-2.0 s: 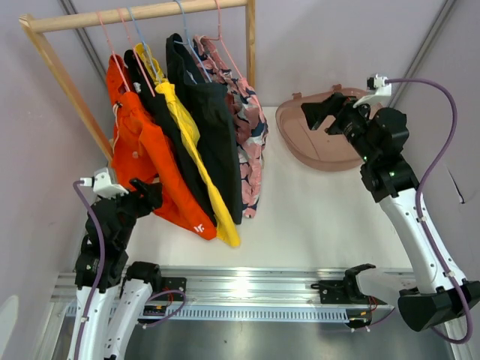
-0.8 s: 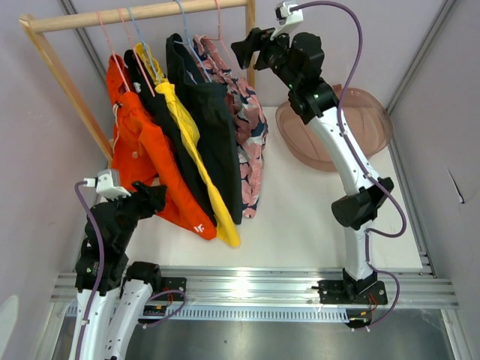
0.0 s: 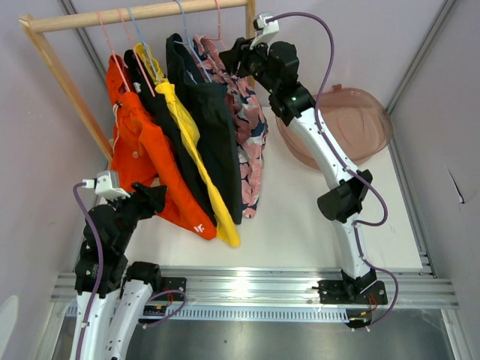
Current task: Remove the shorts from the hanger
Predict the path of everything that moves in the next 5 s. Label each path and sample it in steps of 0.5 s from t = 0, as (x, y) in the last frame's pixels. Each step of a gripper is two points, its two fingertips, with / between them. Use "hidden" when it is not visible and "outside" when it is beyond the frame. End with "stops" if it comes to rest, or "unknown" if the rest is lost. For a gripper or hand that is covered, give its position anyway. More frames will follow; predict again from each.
robot's left gripper: (147, 190)/(164, 185) (147, 190)/(164, 185) (148, 190)/(165, 185) (125, 119)/(149, 117) (200, 31)/(225, 28) (224, 50)/(248, 45) (226, 52)/(241, 48) (238, 51)/(238, 51) (231, 44)/(231, 44) (234, 47)/(234, 47) (229, 53)/(229, 53)
robot's right gripper: (220, 55)/(231, 51) (227, 53)/(227, 53) (218, 68)/(242, 60) (271, 66)/(299, 62) (307, 124)/(333, 126) (311, 150)/(336, 153) (309, 156)/(334, 159) (300, 161)/(324, 162) (252, 153)/(276, 143) (234, 154)/(259, 144) (235, 146)/(235, 146)

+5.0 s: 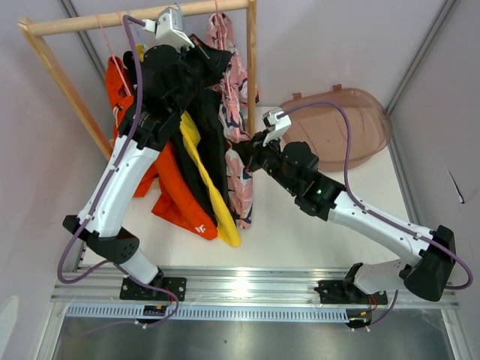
pink patterned shorts: (235, 116) (235, 131) (241, 144) (276, 119) (316, 97) (315, 125) (312, 124) stops
pink wire hanger: (224, 58) (223, 60) (218, 95) (203, 164) (212, 179) (223, 156) (236, 82) (232, 99) (216, 85) (227, 62) (232, 58)
robot's left gripper: (230, 53)/(230, 53) (223, 42)/(223, 42) (224, 77)/(224, 77) (208, 156)/(208, 156) (216, 174)/(216, 174) (232, 149)/(232, 149) (238, 48)/(238, 48) (235, 89)/(235, 89) (207, 67)/(207, 67) (233, 44)/(233, 44) (229, 45)/(231, 44)
robot's right gripper: (235, 144)/(235, 144) (242, 186)/(242, 186) (250, 155)/(250, 155) (307, 58)/(307, 58) outside (330, 72)/(352, 80) (327, 114)/(350, 124) (323, 136)/(345, 145) (315, 140)/(338, 148) (317, 146)/(340, 154) (306, 155)/(329, 161)

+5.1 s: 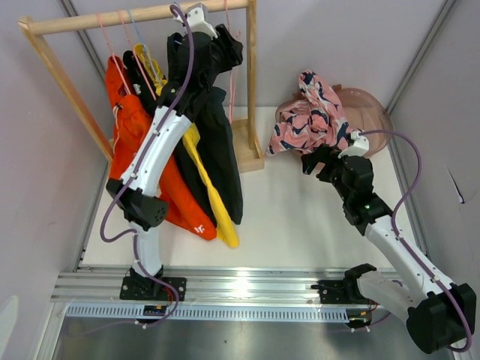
dark navy shorts: (209, 128) (207, 128) (207, 127) (208, 125) (206, 117) (205, 116) (205, 122) (203, 126) (219, 145) (230, 159) (270, 133)
blue wire hanger: (194, 64) (194, 64) (194, 63) (196, 61) (199, 59) (195, 58) (191, 62) (186, 65) (193, 81) (190, 123) (171, 153)
robot's left gripper: (226, 50)/(240, 45) (207, 56)/(227, 49) (193, 67)/(213, 59) (199, 68)/(212, 63) (205, 61)/(205, 61) (203, 57)/(203, 57) (200, 73)/(200, 73) (194, 79)/(194, 79) (193, 68)/(193, 68) (207, 128)/(207, 128) (169, 150)/(169, 150)
robot's right gripper: (304, 156)/(327, 161) (298, 161)/(321, 165) (295, 163)/(318, 167) (296, 163)/(319, 167) (284, 166)/(308, 166) (217, 155)/(241, 140) (196, 159)/(219, 147) (201, 164)/(201, 164) (215, 216)/(215, 216) (224, 156)/(224, 156) (290, 64)/(290, 64)

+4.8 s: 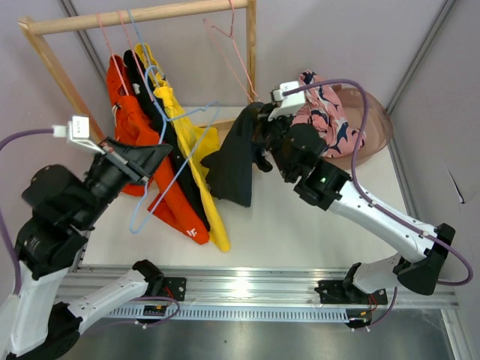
dark navy shorts: (237, 156) (312, 105) (332, 118) (333, 130) stops
yellow shorts: (192, 147) (192, 147) (192, 147) (192, 147) (192, 146) (192, 146) (192, 146) (192, 146) (192, 146) (193, 140) (193, 130)
pink wire hanger: (235, 58) (245, 55) (238, 57) (229, 58) (230, 57) (232, 58) (230, 58) stops
blue wire hanger: (169, 150) (174, 157) (180, 148) (187, 99) (203, 59) (219, 56) (225, 58) stops
blue wire hanger: (152, 67) (152, 67) (152, 67) (152, 67) (152, 67) (152, 66) (152, 66) (152, 66) (152, 66) (159, 62) (165, 57)
robot's left gripper: (171, 144)/(171, 144) (178, 157)/(178, 157) (178, 151)/(178, 151) (199, 89)/(199, 89) (209, 41)/(209, 41) (206, 62)/(220, 55) (148, 43)/(167, 34) (144, 60)/(162, 51) (147, 64)/(164, 55) (163, 57)/(163, 57) (169, 47)/(169, 47)
robot's right gripper: (255, 105)/(255, 105) outside (359, 30)/(359, 30) (317, 128)/(338, 139) (288, 160)/(311, 165) (286, 164)/(309, 168) (284, 168)/(307, 171) (287, 171)/(311, 174) (289, 172)/(312, 175) (289, 173)/(313, 177) (253, 165)/(278, 157)

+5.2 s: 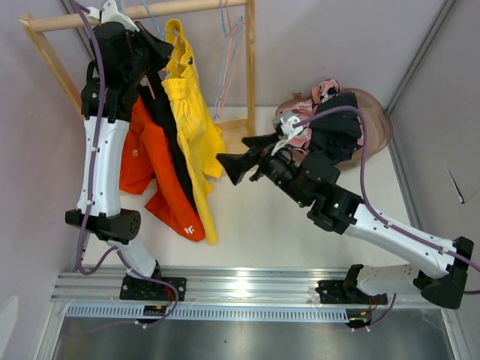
yellow shorts: (193, 124) (188, 127) (190, 138) (196, 161) (201, 167) (242, 159) (299, 114) (328, 97) (340, 98) (329, 123) (328, 128)
blue wire hanger: (167, 56) (161, 61) (156, 70) (157, 90) (151, 119) (142, 156) (154, 166) (160, 166) (164, 165) (164, 164) (164, 132)
robot's left gripper: (171, 46)/(171, 46) (168, 55)/(168, 55) (160, 61)/(160, 61) (156, 60)/(156, 60) (151, 106)/(151, 106) (141, 136)/(141, 136) (152, 154)/(152, 154) (159, 153)/(159, 153) (165, 152)/(165, 152) (164, 151)/(164, 151) (161, 116)/(161, 116)
robot's right gripper: (218, 153)/(243, 138) (172, 169)/(197, 152) (176, 177)/(176, 177) (192, 227)/(192, 227) (197, 147)/(197, 147) (246, 119)/(246, 119) (330, 16)/(331, 16) outside (387, 37)/(387, 37) (345, 119)/(345, 119) (334, 119)/(353, 133)

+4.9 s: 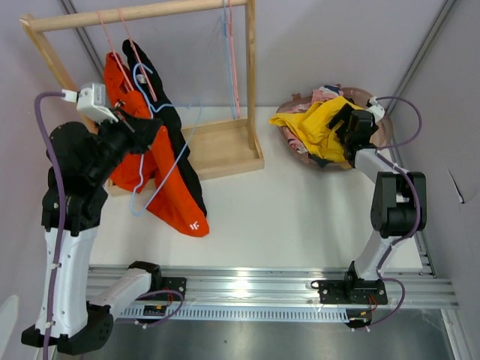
black shorts: (165, 126) (166, 125) (167, 125) (167, 125) (167, 125) (167, 125) (167, 125) (171, 117) (180, 109) (186, 114) (185, 122)
blue wire hanger: (161, 139) (192, 61) (209, 51) (212, 55) (220, 58) stops
pink wire hanger: (142, 69) (144, 69) (144, 69) (144, 69) (144, 69) (144, 69) (144, 69) (150, 63) (163, 58) (167, 64) (161, 73)
robot's left gripper: (161, 120)/(161, 120) (192, 40)/(192, 40) (209, 36)/(209, 36) (212, 44)/(225, 39) (162, 43)/(179, 37) (138, 63)/(153, 56) (141, 69)/(153, 64) (158, 66)/(158, 66) (170, 51)/(170, 51) (175, 70)/(175, 70) (173, 76)/(173, 76)
robot's right gripper: (333, 120)/(352, 133) (332, 120)/(357, 132) (318, 154)/(344, 162) (317, 156)/(343, 163) (313, 159)/(339, 166) (310, 163)/(336, 170) (311, 164)/(337, 171) (300, 166)/(325, 168) (200, 174)/(225, 154) (164, 169)/(190, 149) (166, 166)/(166, 166)

